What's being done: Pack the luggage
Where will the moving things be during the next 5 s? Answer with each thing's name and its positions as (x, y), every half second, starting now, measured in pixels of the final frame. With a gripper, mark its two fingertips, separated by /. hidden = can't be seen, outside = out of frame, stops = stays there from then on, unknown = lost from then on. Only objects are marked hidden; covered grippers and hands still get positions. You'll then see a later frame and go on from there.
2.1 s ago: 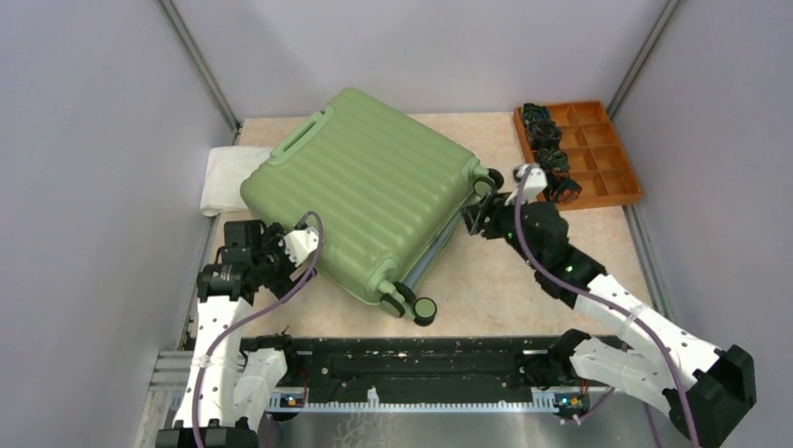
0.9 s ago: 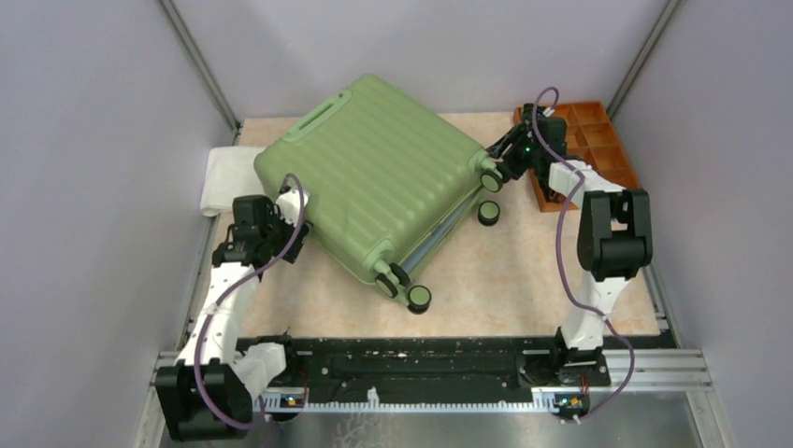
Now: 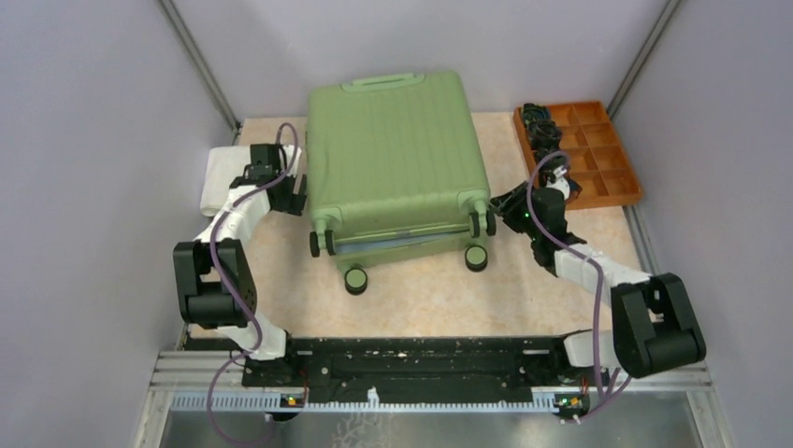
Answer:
robot's left gripper: (267, 201)/(298, 209) (265, 202)/(298, 209) (277, 211)/(307, 216) (287, 213)/(317, 224) (285, 201)/(315, 208) (284, 195)/(314, 200) (269, 208)/(298, 210) (269, 213)/(297, 214) stops
robot's right gripper: (489, 201)/(498, 209) (503, 217)/(510, 223) (489, 239)/(495, 244) (487, 243)/(495, 248) (489, 251)/(496, 254) (501, 249)/(509, 252) (498, 246)/(516, 250) (488, 243)/(513, 247) (488, 244)/(512, 248) (499, 239)/(524, 244) (507, 223)/(527, 228)

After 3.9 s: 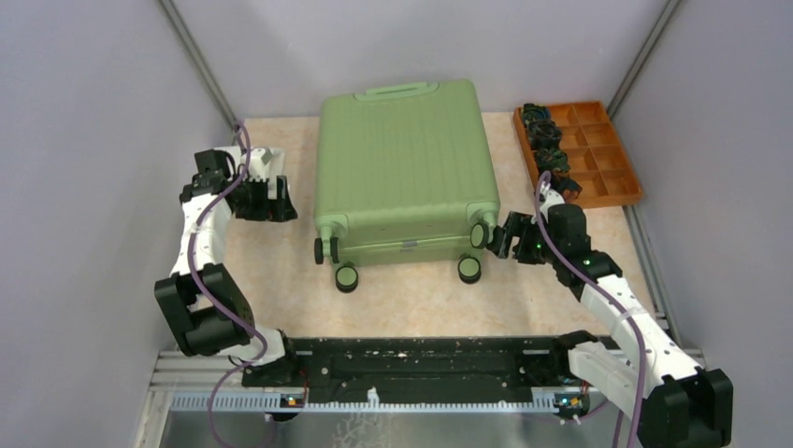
green hard-shell suitcase: (405, 177) (401, 177) (397, 178) (393, 178) (389, 179) (385, 179) (384, 179) (384, 179) (383, 176) stops
robot's left gripper: (267, 213)/(295, 215) (267, 213)/(295, 215) (265, 215)/(294, 218) (274, 234)/(301, 235) (275, 229)/(301, 230) (267, 215)/(294, 217) stops
robot's right gripper: (488, 244)/(512, 248) (495, 243)/(519, 249) (507, 227)/(528, 232) (493, 222)/(511, 224) (477, 227)/(497, 226) (470, 233)/(491, 221) (465, 248)/(480, 232) (462, 248)/(476, 232) (461, 239)/(469, 231) (464, 239)/(466, 238) (469, 234)/(473, 232)

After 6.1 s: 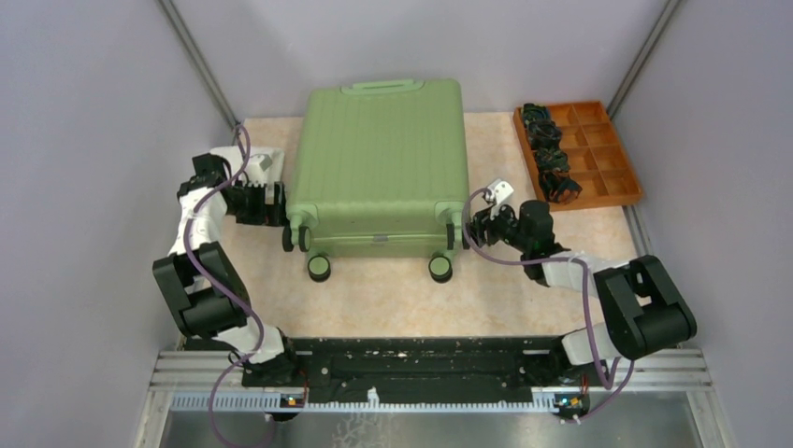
robot's left gripper: (269, 221)/(295, 222) (267, 222)/(293, 222) (260, 224)/(287, 223) (261, 223)/(287, 223) (260, 225)/(286, 225) (256, 228)/(283, 228) (253, 236)/(281, 237) (254, 217)/(281, 216) (220, 197)/(251, 195) (225, 203)/(256, 201) (224, 205)/(255, 202)
robot's right gripper: (461, 224)/(473, 214) (460, 221)/(462, 220) (465, 232)/(465, 231) (469, 230)/(470, 230) (467, 224)/(467, 223) (470, 211)/(470, 211) (472, 203)/(488, 197) (460, 204)/(475, 197) (415, 226)/(428, 215) (435, 240)/(452, 225) (428, 253)/(442, 235)

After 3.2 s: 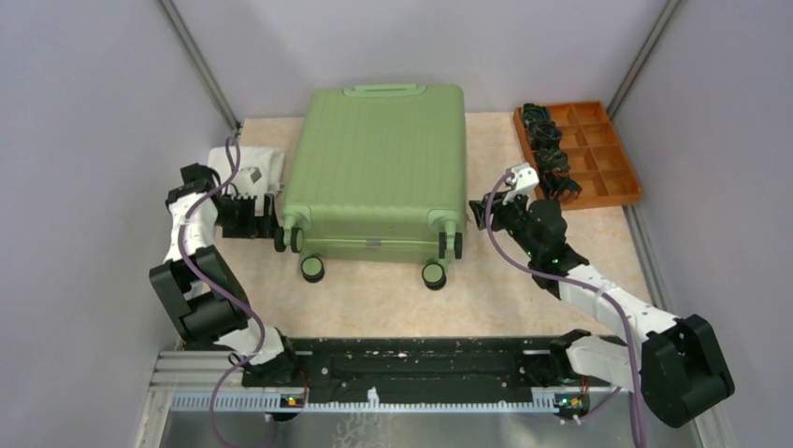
robot's left gripper: (254, 236)/(282, 236) (247, 208)/(274, 206) (223, 199)/(254, 198) (225, 203)/(256, 201) (225, 210)/(254, 206) (232, 215)/(259, 209) (239, 212)/(266, 209) (255, 206)/(278, 208) (264, 206)/(285, 210) (265, 206)/(286, 211) (269, 225)/(294, 232)
robot's right gripper: (471, 200)/(489, 194) (441, 209)/(454, 202) (421, 233)/(435, 221) (433, 254)/(449, 236) (425, 247)/(437, 232) (422, 239)/(431, 228) (429, 235)/(429, 235) (434, 255)/(435, 255) (430, 284)/(430, 284) (427, 279)/(427, 279) (457, 208)/(458, 208)

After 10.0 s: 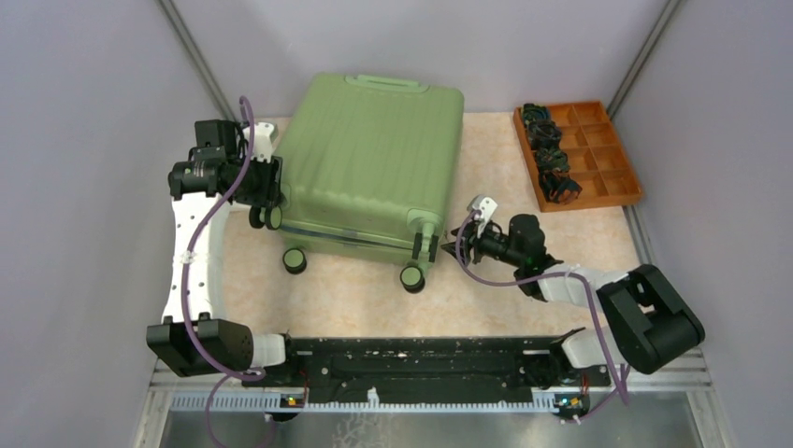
robot's left gripper: (263, 196)/(282, 199) (265, 200)/(283, 203) (265, 201)/(283, 204) (265, 201)/(283, 204) (264, 199)/(281, 203) (286, 188)/(286, 188) (262, 184)/(296, 195) (244, 205)/(275, 217) (265, 214)/(280, 220) (265, 215)/(280, 221) (277, 218)/(293, 224)
robot's right gripper: (442, 244)/(451, 232) (442, 237)/(445, 232) (448, 236)/(448, 236) (450, 240)/(450, 240) (441, 251)/(442, 250) (435, 268)/(435, 268) (424, 289)/(438, 270) (430, 276)/(449, 257) (446, 227)/(461, 224) (464, 210)/(464, 210) (457, 188)/(457, 188)

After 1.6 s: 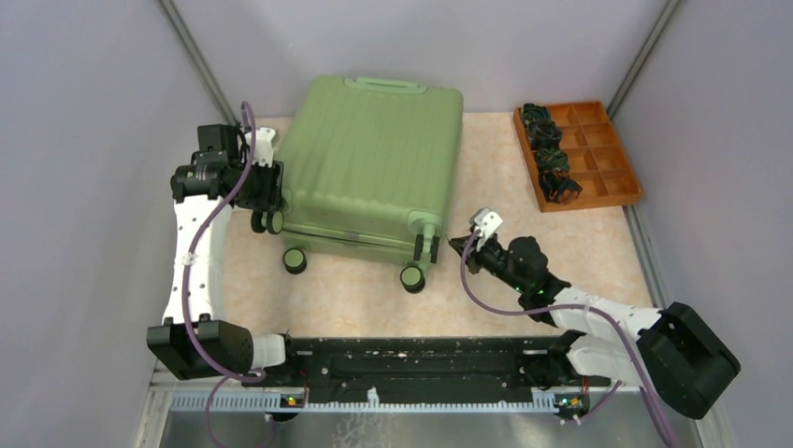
green hard-shell suitcase: (368, 174) (370, 180) (373, 186) (373, 186) (373, 186) (373, 186) (374, 186) (377, 179) (380, 169) stops
robot's left gripper: (265, 201)/(283, 204) (263, 198)/(280, 202) (286, 188)/(286, 188) (255, 191)/(289, 202) (247, 206)/(276, 218) (265, 214)/(280, 221) (265, 215)/(281, 222) (282, 218)/(300, 224) (282, 210)/(301, 215) (279, 199)/(297, 204) (280, 194)/(299, 198)
robot's right gripper: (449, 241)/(449, 241) (439, 255)/(439, 254) (434, 271)/(434, 270) (425, 287)/(440, 267) (431, 272)/(450, 254) (463, 208)/(469, 208) (458, 217)/(458, 217) (456, 174)/(459, 175) (465, 194)/(495, 191) (457, 247)/(480, 232) (449, 238)/(467, 221)

